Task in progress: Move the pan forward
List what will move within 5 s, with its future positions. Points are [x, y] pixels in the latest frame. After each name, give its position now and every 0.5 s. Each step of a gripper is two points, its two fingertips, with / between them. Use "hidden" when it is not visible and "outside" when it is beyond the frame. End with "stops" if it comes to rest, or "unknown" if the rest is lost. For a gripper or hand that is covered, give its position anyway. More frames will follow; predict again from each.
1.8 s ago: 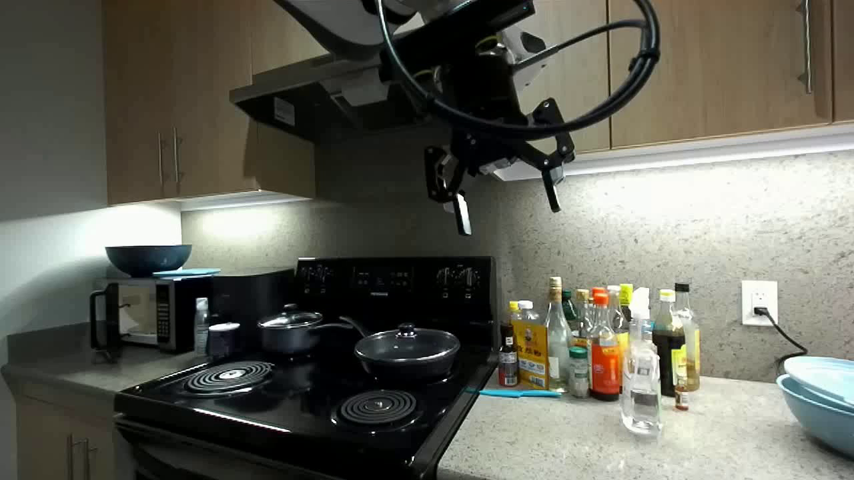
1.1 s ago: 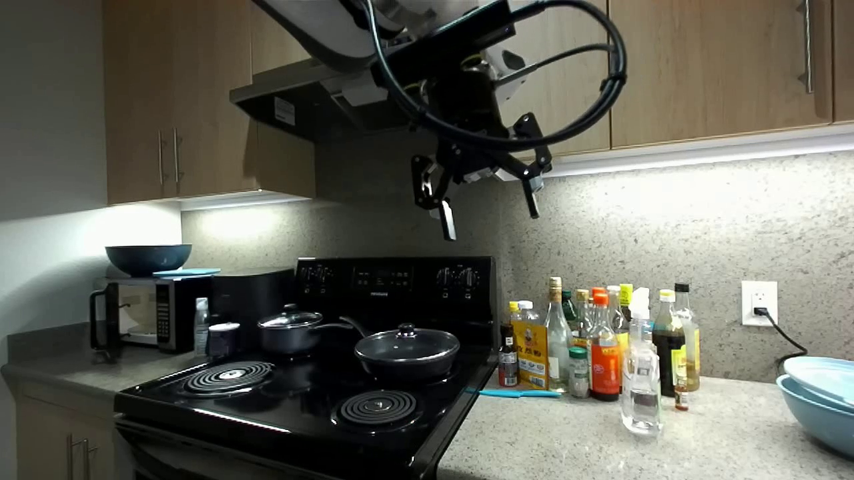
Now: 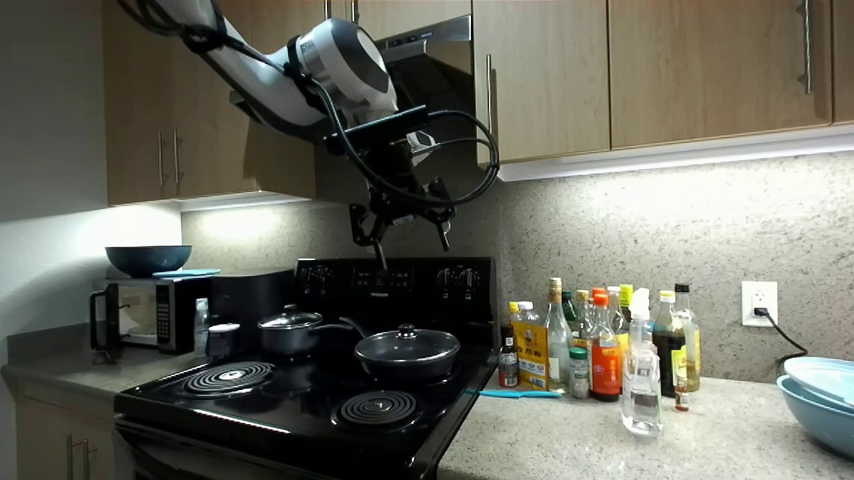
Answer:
gripper: [446, 249]/[389, 268] [398, 262]/[346, 277] [371, 265]/[322, 279] [371, 266]/[322, 280] [346, 285]/[302, 297] [349, 286]/[309, 297] [340, 286]/[303, 299] [343, 297]/[308, 309] [341, 298]/[306, 310] [348, 309]/[316, 320] [358, 310]/[327, 322]

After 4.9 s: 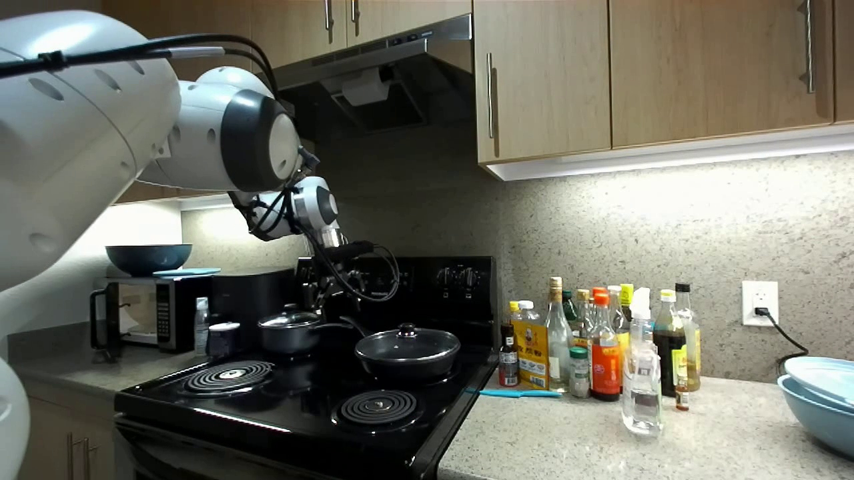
gripper: [358, 311]/[327, 322] [362, 315]/[332, 326] [371, 329]/[341, 340] [372, 329]/[343, 341] [381, 328]/[352, 341] [388, 330]/[359, 343] [381, 323]/[353, 336] [378, 323]/[350, 337] [380, 326]/[352, 340] [386, 330]/[359, 344] [386, 329]/[359, 344]

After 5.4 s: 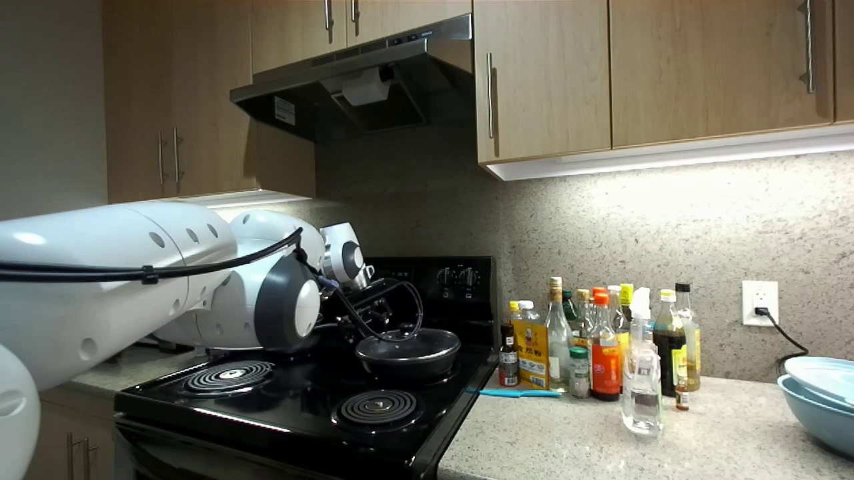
gripper: [386, 332]/[359, 347] [386, 330]/[359, 345] [383, 326]/[358, 341] [384, 330]/[358, 345] [383, 332]/[359, 345] [375, 337]/[364, 342] [368, 339]/[367, 340] [372, 337]/[362, 341] [382, 318]/[362, 331] [391, 313]/[366, 329] [386, 325]/[360, 340]

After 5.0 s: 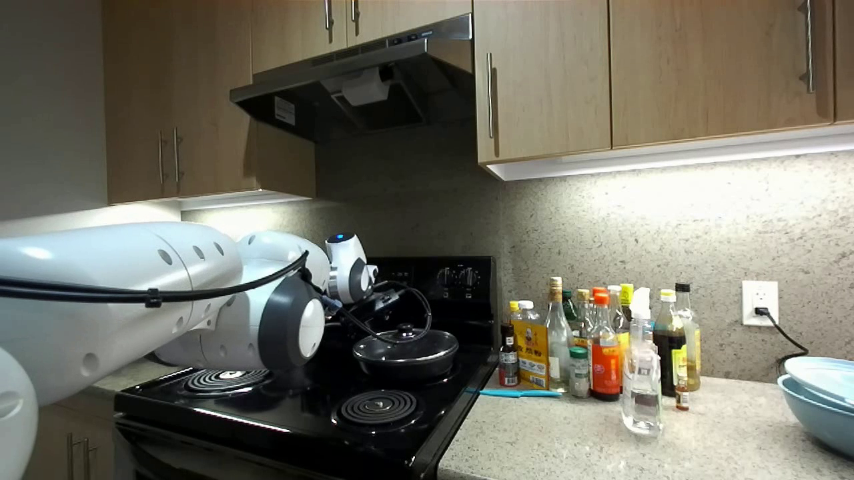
gripper: [386, 325]/[360, 340] [381, 329]/[355, 342] [381, 330]/[356, 343] [381, 330]/[356, 343] [374, 335]/[361, 341] [364, 340]/[363, 340] [359, 310]/[359, 310] [358, 291]/[353, 294] [371, 298]/[353, 307] [383, 319]/[356, 329] [379, 332]/[350, 338]

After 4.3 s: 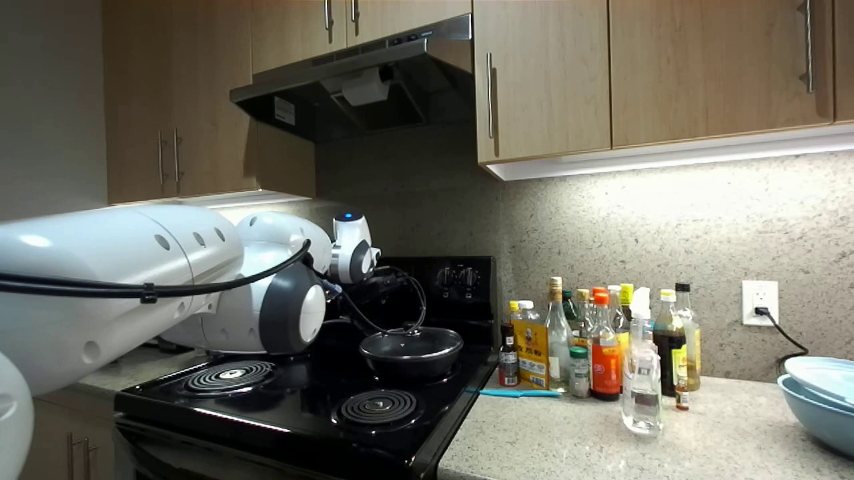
gripper: [381, 310]/[355, 320] [380, 332]/[351, 339] [380, 331]/[352, 337] [393, 330]/[366, 340] [392, 331]/[369, 339] [386, 334]/[369, 339] [387, 334]/[358, 341] stops

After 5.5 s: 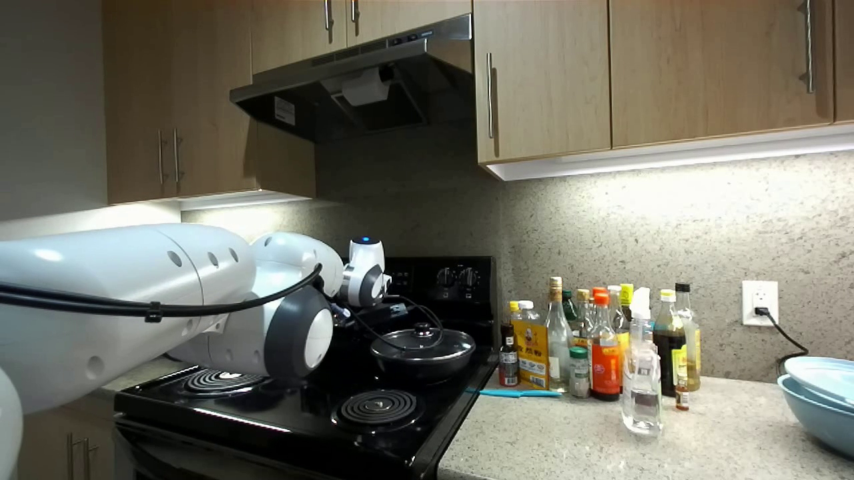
black frying pan with glass lid: [422, 351] [420, 351] [410, 351] [402, 352] [401, 357] [396, 360] [395, 361] [383, 359] [377, 359] stops
gripper: [379, 343]/[363, 348] [371, 345]/[369, 345] [353, 332]/[353, 332] [353, 330]/[352, 330] [345, 339]/[345, 339] [345, 340]/[345, 340] [350, 340]/[350, 340] [331, 337]/[331, 337] [328, 339]/[328, 339] [322, 346]/[322, 346] [321, 349]/[321, 349]

